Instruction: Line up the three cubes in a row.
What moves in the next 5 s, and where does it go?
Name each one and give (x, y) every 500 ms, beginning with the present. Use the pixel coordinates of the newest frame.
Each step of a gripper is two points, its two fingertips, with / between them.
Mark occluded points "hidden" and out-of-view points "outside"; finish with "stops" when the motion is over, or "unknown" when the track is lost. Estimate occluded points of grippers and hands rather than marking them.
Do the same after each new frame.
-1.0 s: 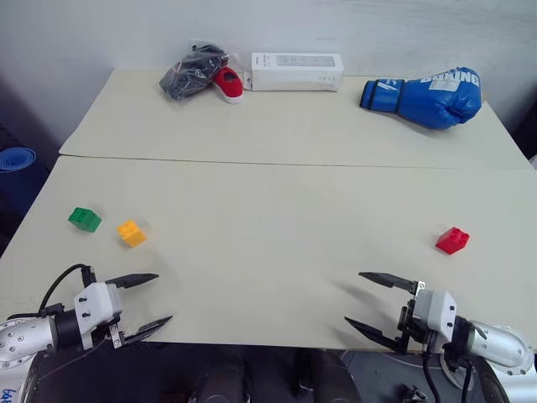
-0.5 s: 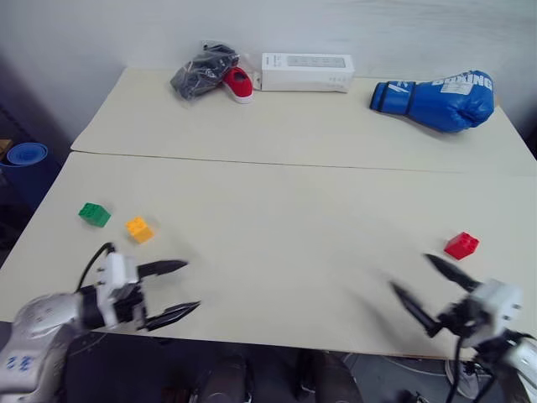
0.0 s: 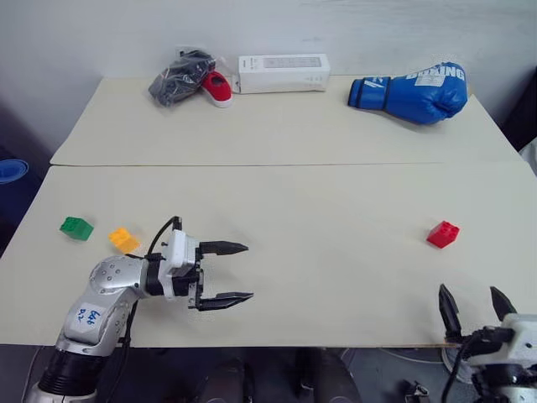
red toy brick: (443, 234) (450, 235) (407, 245) (353, 257) (317, 264) stops
green toy brick: (76, 228) (81, 224) (81, 224) (81, 224) (78, 225) (80, 224) (80, 224) (80, 224) (76, 227) (157, 238) (260, 258)
left gripper: (248, 249)/(253, 294) (255, 244)/(259, 290) (248, 249)/(253, 294) (239, 253)/(246, 297) (231, 258)/(237, 302) (181, 260)/(196, 297) (16, 292)/(58, 295) (35, 207)/(75, 209) (67, 221)/(97, 225) (154, 232)/(172, 242) (263, 249)/(268, 271)
right gripper: (492, 286)/(442, 284) (477, 214)/(438, 202) (417, 228)/(396, 227) (348, 244)/(343, 256) (304, 251)/(308, 270) (313, 236)/(316, 277) (356, 222)/(347, 267) (351, 214)/(337, 259) (350, 221)/(336, 265) (366, 234)/(352, 278) (385, 250)/(373, 294)

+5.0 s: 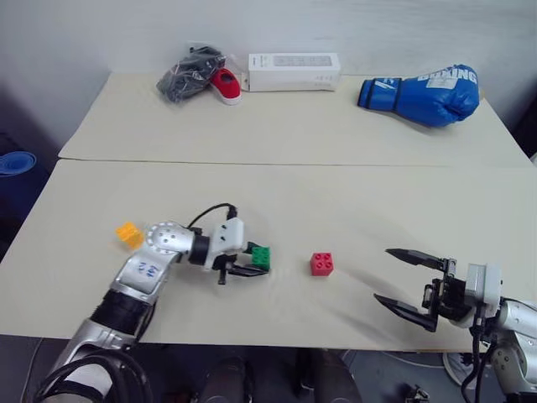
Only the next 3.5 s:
yellow toy brick: (130, 234) (126, 237) (122, 240) (125, 237) (121, 240) (148, 245) (201, 264) (204, 267)
left gripper: (263, 249)/(268, 271) (184, 241)/(200, 265) (104, 233)/(132, 259) (75, 245)/(105, 264) (116, 226)/(138, 246) (147, 233)/(157, 249) (209, 254)/(207, 277) (214, 255)/(208, 285)
right gripper: (385, 250)/(373, 294) (372, 243)/(360, 290) (358, 236)/(347, 285) (347, 237)/(337, 288) (341, 240)/(331, 291) (355, 254)/(345, 303) (364, 264)/(356, 315) (358, 251)/(349, 301)

